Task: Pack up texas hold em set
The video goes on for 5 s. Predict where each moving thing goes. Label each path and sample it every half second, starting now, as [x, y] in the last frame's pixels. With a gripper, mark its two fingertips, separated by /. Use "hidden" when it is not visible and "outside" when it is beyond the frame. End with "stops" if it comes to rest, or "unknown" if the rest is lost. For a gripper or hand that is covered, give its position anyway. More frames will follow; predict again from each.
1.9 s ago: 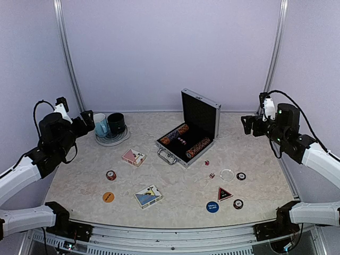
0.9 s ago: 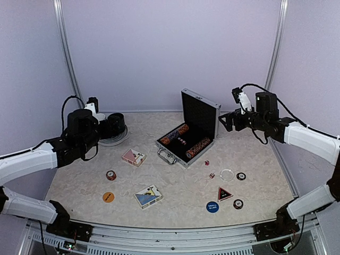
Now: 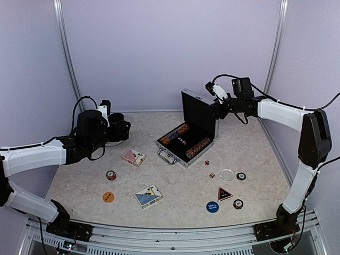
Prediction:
aluminum poker case: [191, 131] [190, 132] [189, 134] [185, 139] [180, 144] stops
robot's left gripper: [110, 125]/[130, 124] [110, 125]/[130, 124] [110, 125]/[130, 124] [111, 126]/[131, 125] [112, 126]/[131, 125] [111, 126]/[131, 125] [110, 125]/[130, 124] [110, 125]/[130, 124] [111, 127]/[131, 127] [116, 150]/[135, 152] [94, 136]/[112, 131]
robot's right gripper: [206, 110]/[212, 103] [209, 109]/[212, 106] [209, 110]/[212, 107] [205, 112]/[208, 109] [199, 115]/[201, 111] [198, 116]/[202, 111] [198, 117]/[203, 109] [198, 117]/[203, 109] [202, 113]/[209, 103] [189, 142]/[195, 122] [147, 196]/[144, 177]

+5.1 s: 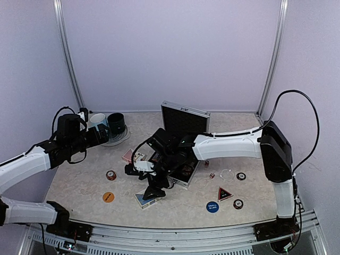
blue card deck: [148, 197] [148, 197] [150, 190] [159, 165] [176, 144] [178, 149] [178, 149] [178, 149] stops
robot's right gripper: [145, 199]/[141, 179] [151, 207]/[146, 189] [151, 203]/[147, 190] [160, 164]/[162, 150] [175, 153]/[181, 142] [176, 155]/[183, 145] [176, 155]/[183, 145] [176, 155]/[184, 145] [178, 157]/[185, 146] stops

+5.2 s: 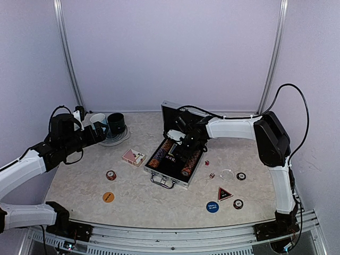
red card deck: [134, 157] [134, 157] [134, 157] [134, 157] [134, 157] [134, 157] [134, 157] [134, 157] [134, 157] [134, 158] [137, 143]
robot's left gripper: [91, 133]/[107, 127] [91, 134]/[108, 127] [93, 134]/[109, 127] [95, 135]/[111, 128] [95, 135]/[111, 129] [96, 136]/[113, 130] [90, 134]/[106, 127] [83, 132]/[99, 123] stops
robot's right gripper: [175, 159]/[184, 146] [175, 158]/[185, 145] [176, 154]/[184, 140] [180, 150]/[186, 140] [182, 151]/[188, 142] [170, 151]/[179, 139] [131, 156]/[141, 141] [128, 165]/[139, 151] [130, 166]/[140, 154] [132, 164]/[139, 155] [133, 150]/[141, 140]

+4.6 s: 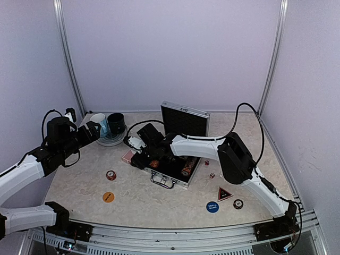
red card deck: [134, 158] [139, 138] [172, 165] [170, 164] [169, 165] stops
robot's left gripper: [83, 134]/[99, 125] [83, 134]/[99, 125] [89, 136]/[106, 129] stops
robot's right gripper: [132, 164]/[140, 155] [138, 146]/[147, 135] [172, 172]/[180, 161] [170, 171]/[178, 161] [168, 172]/[176, 162] [166, 172]/[174, 161] [166, 171]/[173, 162] [166, 173]/[174, 164] [165, 174]/[173, 163] [165, 173]/[174, 162] [164, 170]/[171, 161]

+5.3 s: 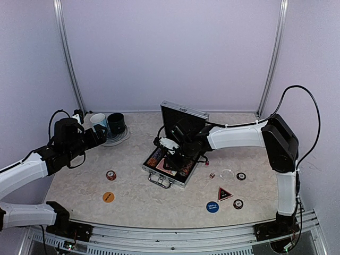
robot's right gripper: [164, 168]/[169, 162] [163, 167]/[167, 162] [165, 166]/[172, 158] [197, 160]/[207, 152] [208, 177]/[218, 172] [208, 177]/[213, 174] [209, 176]/[212, 174] [197, 160]/[199, 159] [177, 154]/[179, 153] [174, 160]/[176, 158] [174, 162]/[176, 159]

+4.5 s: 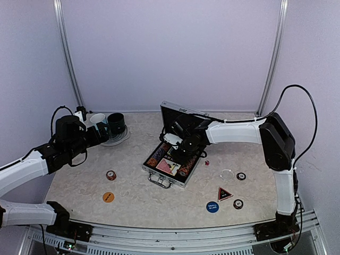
robot's right gripper: [174, 160]/[176, 158] [174, 161]/[176, 159] [174, 163]/[177, 159] [173, 161]/[177, 157] [177, 161]/[181, 157] [206, 174]/[211, 169] [206, 169]/[213, 163] [205, 167]/[211, 161] [204, 166]/[207, 163] [206, 165]/[208, 163] [182, 156]/[184, 154]

